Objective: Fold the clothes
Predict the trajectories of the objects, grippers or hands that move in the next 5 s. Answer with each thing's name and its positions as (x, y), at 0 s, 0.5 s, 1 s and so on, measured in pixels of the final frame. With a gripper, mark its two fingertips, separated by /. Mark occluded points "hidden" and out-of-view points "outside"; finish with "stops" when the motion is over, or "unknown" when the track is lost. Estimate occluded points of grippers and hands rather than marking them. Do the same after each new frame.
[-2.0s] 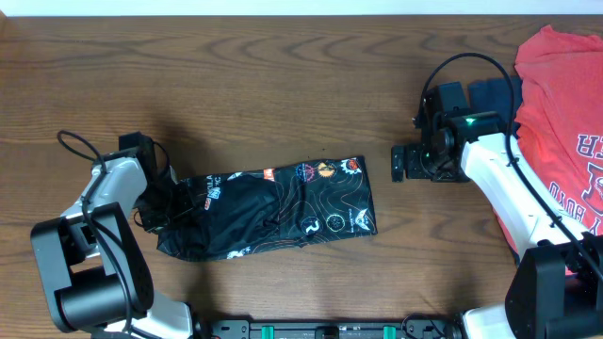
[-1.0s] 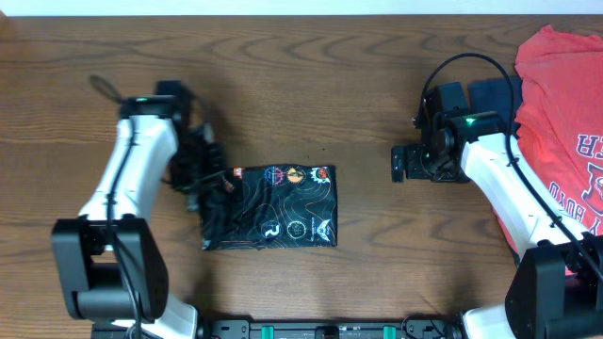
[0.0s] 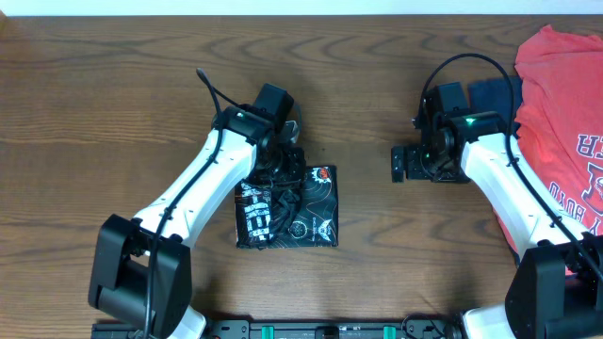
black printed jersey: (286, 206) (289, 206) (289, 206) (289, 206) (291, 205) (300, 202) (307, 201) (307, 201) (307, 201) (309, 199) (312, 198)
robot's left gripper: (299, 183)/(300, 183) (306, 183)/(313, 183) (275, 171)/(298, 170) (221, 164)/(244, 156) (230, 187)/(252, 179) (234, 192)/(256, 185) stops
robot's right gripper: (395, 172)/(440, 174) (395, 173)/(440, 175) (380, 175)/(421, 171) (299, 184)/(329, 160) (300, 187)/(331, 170) (328, 175)/(366, 168) (329, 160)/(369, 152) (306, 199)/(335, 182) (312, 215)/(334, 202) (351, 220)/(378, 214) (364, 188)/(398, 188)

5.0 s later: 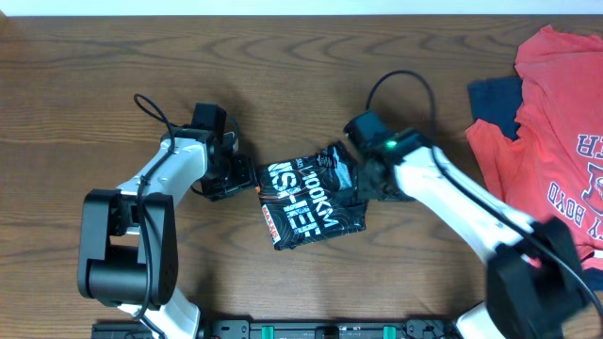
robot's left gripper: (234, 192)/(257, 184) (234, 192)/(257, 184) (234, 192)/(257, 184) (234, 192)/(257, 185) (231, 173)/(258, 166) (253, 159)/(282, 157) (252, 167)/(281, 166) (251, 185)/(274, 184) (244, 220)/(264, 217) (246, 246)/(267, 241) (247, 182)/(282, 177)
robot's right gripper: (364, 188)/(398, 188) (329, 197)/(362, 185) (360, 206)/(360, 206) (386, 217)/(391, 217) (355, 175)/(371, 173) (344, 205)/(363, 200) (389, 200)/(392, 200) (373, 205)/(388, 205) (346, 227)/(360, 225) (353, 216)/(367, 214) (368, 184)/(388, 182)

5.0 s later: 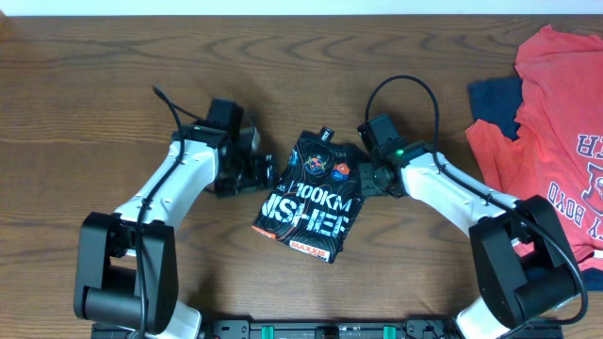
black printed jersey: (314, 196) (316, 198) (321, 204) (319, 203) (268, 156) (261, 156) stops
robot's left gripper: (247, 182)/(282, 177) (270, 155)/(302, 155) (315, 171)/(329, 173) (308, 167)/(308, 167) (233, 131)/(234, 131) (226, 141)/(246, 132) (225, 145)/(247, 135) stops
robot's right gripper: (368, 184)/(388, 182) (387, 162)/(419, 165) (390, 170)/(422, 172) (390, 170)/(422, 172) (390, 170)/(422, 172) (370, 156)/(400, 155) (320, 115)/(348, 106) (268, 107)/(294, 89) (253, 114)/(275, 98) (260, 116)/(270, 109) (269, 115)/(269, 115)

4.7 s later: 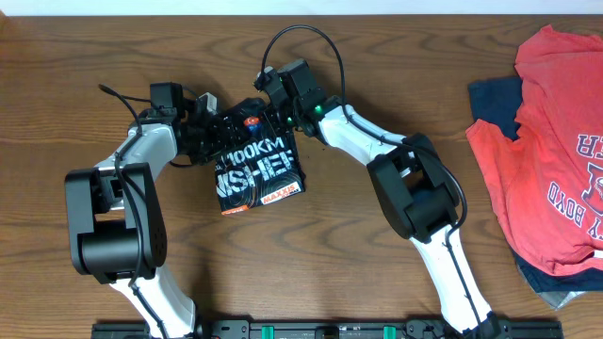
robot's left gripper: (224, 147)/(246, 137) (224, 147)/(246, 137) (222, 147)/(247, 136) (221, 121)/(248, 116) (242, 104)/(272, 106) (246, 111)/(262, 112) (254, 111)/(255, 111) (230, 113)/(230, 113) (216, 113)/(217, 113) (203, 111)/(204, 111) (186, 140)/(210, 130)
robot's right gripper: (262, 115)/(264, 114) (284, 111)/(284, 111) (299, 121)/(314, 117) (300, 117)/(322, 111) (327, 91)/(354, 86) (330, 98)/(355, 93) (331, 98)/(355, 93) stops

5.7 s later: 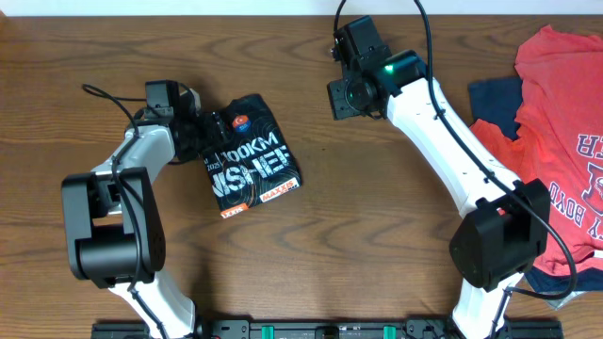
black printed jersey: (250, 156) (236, 143) (130, 149) (100, 159) stops
robot's left gripper: (204, 143)/(229, 132) (195, 125)/(195, 124) (73, 156)/(74, 155) (40, 185)/(55, 148) (67, 121)/(99, 91) (224, 164)/(265, 160) (207, 224)/(252, 218) (179, 189)/(232, 190) (164, 210)/(220, 211) stops
robot's right gripper: (336, 103)/(360, 98) (337, 104)/(362, 99) (338, 105)/(363, 100) (339, 106)/(365, 101) (346, 94)/(390, 96) (430, 115)/(472, 133) (437, 150)/(483, 167) (453, 144)/(505, 152) (460, 206)/(515, 214) (454, 229)/(508, 237) (451, 217)/(504, 223)

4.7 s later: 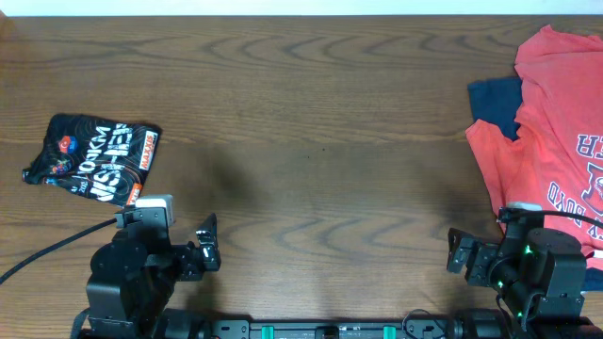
robot's left gripper: (164, 213)/(220, 214) (164, 213)/(220, 214) (164, 213)/(220, 214) (164, 213)/(220, 214) (164, 213)/(220, 214) (164, 213)/(220, 214) (158, 218)/(214, 216) (150, 236)/(204, 229) (155, 195)/(205, 190) stops
robot's right gripper: (453, 229)/(507, 237) (445, 211)/(497, 213) (437, 193)/(489, 189) (436, 192)/(490, 184) stops

